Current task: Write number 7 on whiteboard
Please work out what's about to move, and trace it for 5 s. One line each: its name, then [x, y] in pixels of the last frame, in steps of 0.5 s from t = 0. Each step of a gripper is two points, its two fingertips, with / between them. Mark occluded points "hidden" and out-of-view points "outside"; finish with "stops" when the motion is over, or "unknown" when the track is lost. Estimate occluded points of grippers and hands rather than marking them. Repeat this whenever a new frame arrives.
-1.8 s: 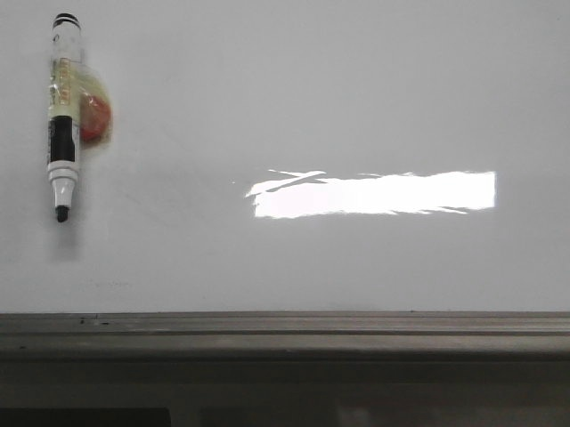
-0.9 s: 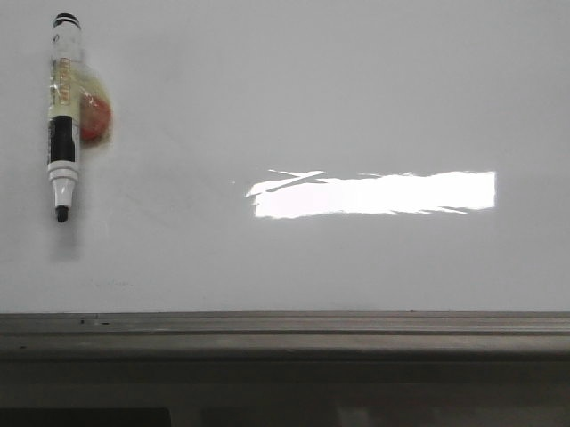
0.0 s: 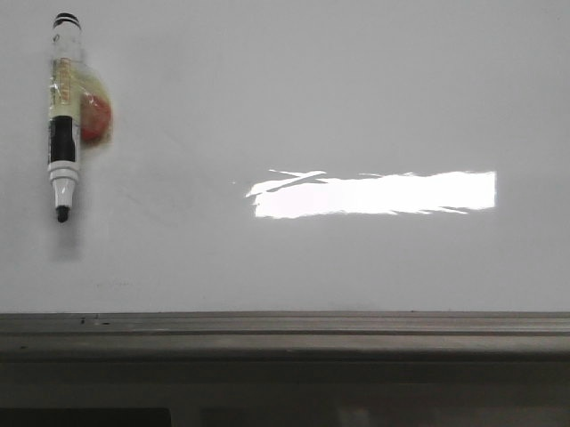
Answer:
black whiteboard marker with taped red magnet: [67, 116] [67, 116] [67, 116] [67, 116] [67, 116] [67, 116] [67, 116] [67, 116] [67, 116] [77, 119] [126, 109]
left gripper: outside outside outside outside outside outside outside outside outside [96, 157]/[78, 148] [126, 169]/[105, 144]

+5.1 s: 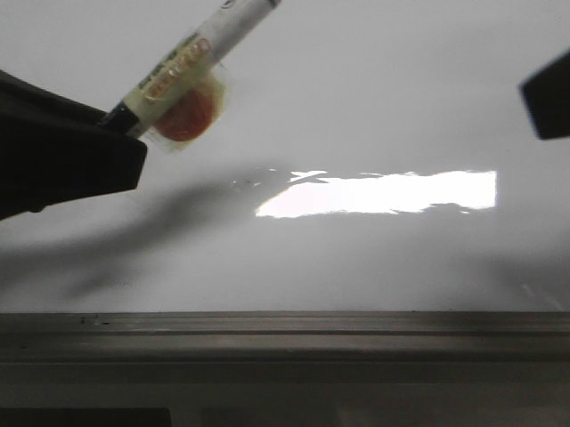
black whiteboard marker with taped red magnet: [142, 101] [207, 112] [193, 119] [186, 75] [192, 63] [219, 97] [246, 132] [153, 142] [158, 149] [154, 136] [97, 105]
left gripper: [142, 165]/[119, 135] [198, 190]/[175, 141] [194, 203]/[167, 148] [73, 101]/[63, 56] [0, 40]/[0, 2] outside outside [112, 221]/[87, 132] [139, 214]/[122, 163] [145, 194]/[129, 168] [101, 140]/[85, 129]
right gripper: [530, 111]/[568, 125] [248, 59]/[303, 73] [232, 46]/[278, 59] [212, 17]/[256, 25] [209, 15]/[250, 19] [232, 51]/[269, 53] [256, 87]/[289, 87] [155, 89]/[203, 87] [158, 92]/[209, 91] [129, 69]/[223, 81] [109, 47]/[236, 69]

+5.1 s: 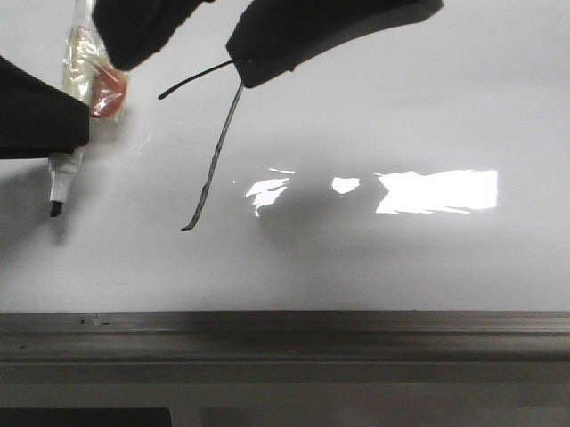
black whiteboard marker with taped red magnet: [79, 99] [79, 126] [86, 124] stops
left gripper: [87, 125]/[71, 117] [86, 156]/[70, 148] [99, 148]/[77, 166] outside outside outside outside outside outside outside outside

